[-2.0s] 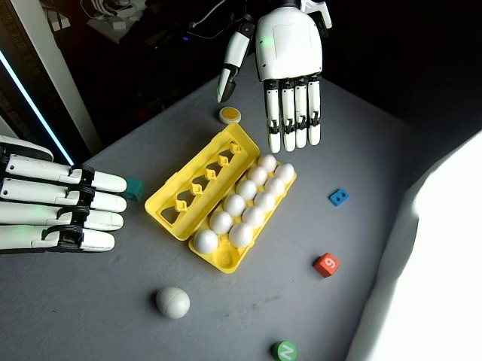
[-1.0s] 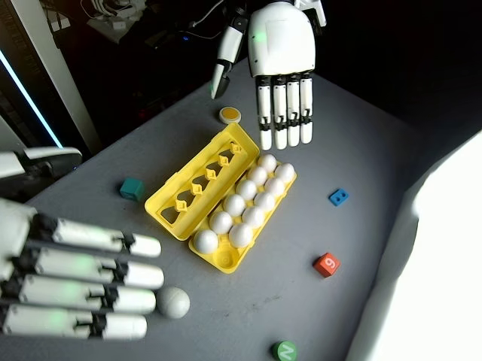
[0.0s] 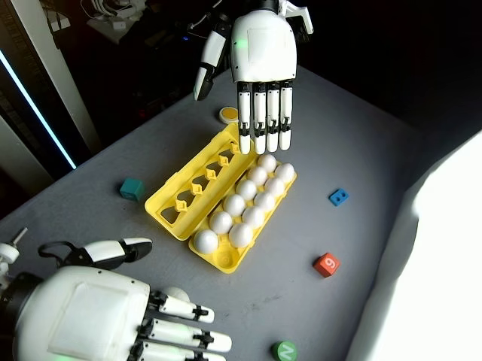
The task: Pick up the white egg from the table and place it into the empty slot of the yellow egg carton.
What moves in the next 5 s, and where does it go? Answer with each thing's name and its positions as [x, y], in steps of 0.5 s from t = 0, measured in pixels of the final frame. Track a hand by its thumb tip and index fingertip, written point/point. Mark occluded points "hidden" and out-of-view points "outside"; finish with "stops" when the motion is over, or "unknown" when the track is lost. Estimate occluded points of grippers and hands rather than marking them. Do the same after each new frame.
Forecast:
left robot hand: [151, 245]/[213, 317] [164, 258]/[222, 330] [168, 264]/[222, 336] [165, 265]/[217, 337] [164, 265]/[212, 328] [162, 270]/[204, 326] [160, 277]/[200, 325] [159, 288]/[192, 325] [158, 293]/[186, 324] stops

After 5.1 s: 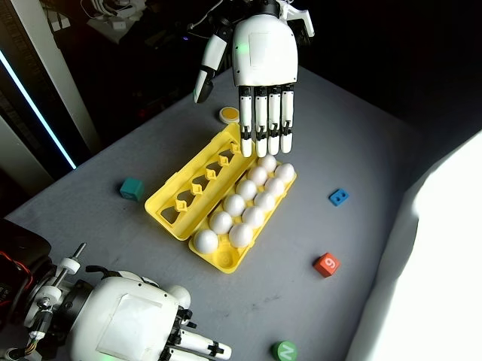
white egg: [175, 300] [185, 293] [198, 275] [197, 275] [197, 275] hidden hidden hidden hidden hidden hidden
left robot hand: [160, 290]/[185, 321] [169, 284]/[193, 313] [182, 272]/[206, 300] [183, 268]/[206, 296] [184, 265]/[206, 293] [184, 265]/[206, 291] [184, 266]/[206, 290] [185, 266]/[209, 288] [194, 255]/[232, 296] [193, 258]/[233, 297] [188, 265]/[224, 300]

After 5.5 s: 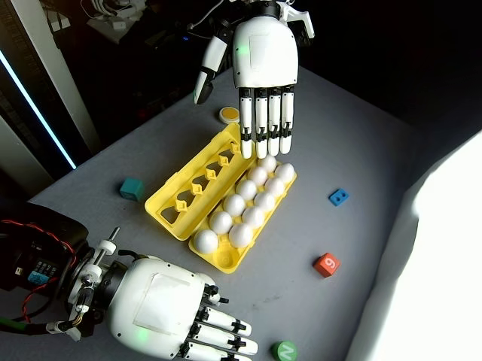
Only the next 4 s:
white egg: [200, 287] [208, 281] [216, 272] [224, 261] [232, 250] [233, 248] [227, 254] stops
left robot hand: [183, 272]/[215, 302] [191, 268]/[221, 299] [200, 261]/[227, 291] [207, 250]/[235, 277] [215, 238]/[243, 263] [217, 229]/[251, 256] [193, 220]/[240, 263] [132, 208]/[191, 272] [87, 196]/[154, 278]
right robot hand: [196, 104]/[247, 158] [197, 104]/[248, 158] [197, 105]/[248, 158] [197, 105]/[248, 158] [197, 105]/[248, 157] [197, 105]/[247, 157] [201, 105]/[251, 157] [217, 105]/[269, 155] [234, 104]/[289, 151]

